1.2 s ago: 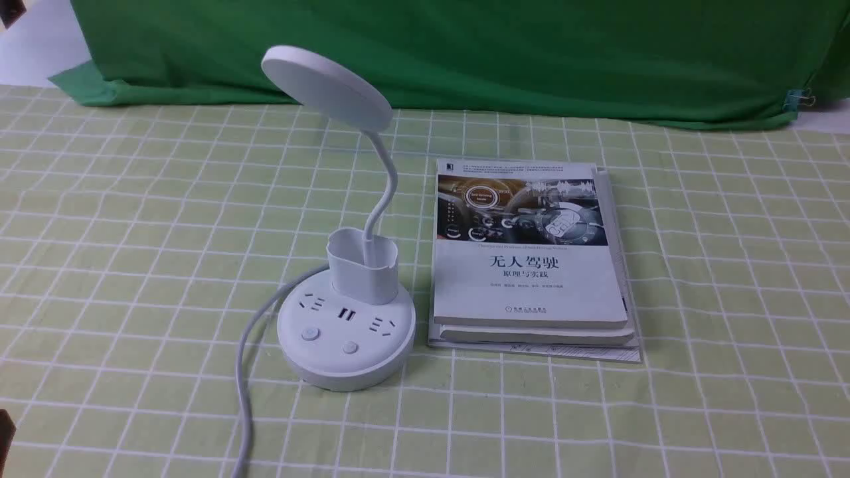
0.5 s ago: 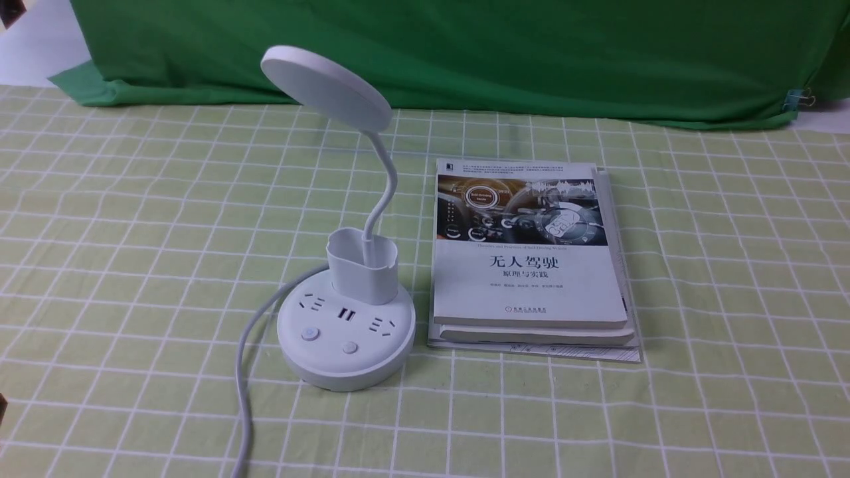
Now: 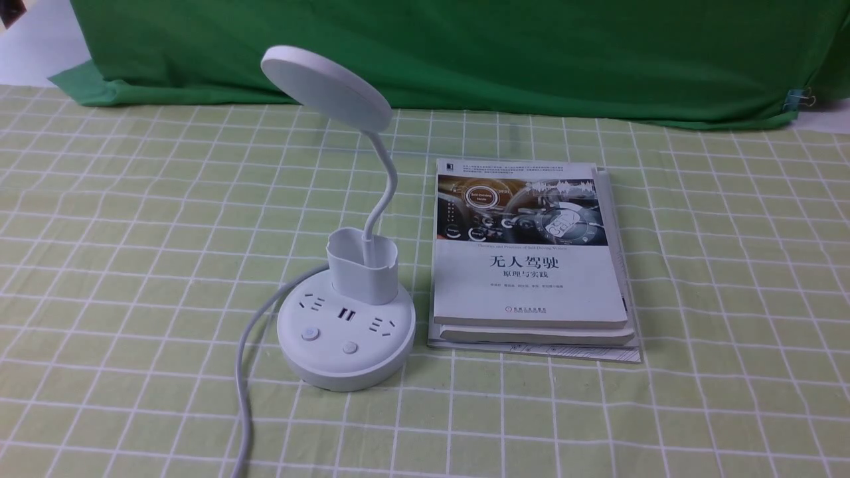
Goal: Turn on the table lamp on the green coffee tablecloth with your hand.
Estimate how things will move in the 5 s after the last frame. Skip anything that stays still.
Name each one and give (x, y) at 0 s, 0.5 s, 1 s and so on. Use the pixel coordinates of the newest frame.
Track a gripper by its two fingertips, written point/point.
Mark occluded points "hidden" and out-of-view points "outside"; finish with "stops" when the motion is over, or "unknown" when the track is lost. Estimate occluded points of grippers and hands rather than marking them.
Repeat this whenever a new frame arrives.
robot's left gripper: outside outside outside (136, 309)/(138, 309) (248, 367)/(250, 368) (327, 349)/(329, 350) (346, 318)/(347, 319) (353, 338)/(354, 339) (355, 344)/(356, 345) (355, 353)/(356, 354) (353, 322)/(354, 323)

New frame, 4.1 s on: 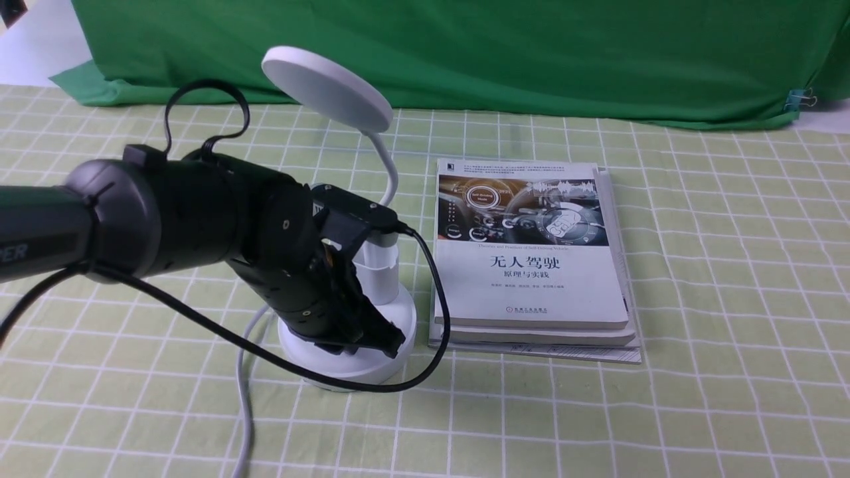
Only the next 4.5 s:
robot's left gripper: (355, 345)/(356, 346) (356, 348)/(357, 348) (343, 315)/(345, 315) (200, 378)/(202, 379) (71, 330)/(74, 331) (45, 327)/(48, 329) (39, 354)/(42, 356) (42, 467)/(45, 468) (11, 421)/(15, 421) (16, 425)/(19, 426)

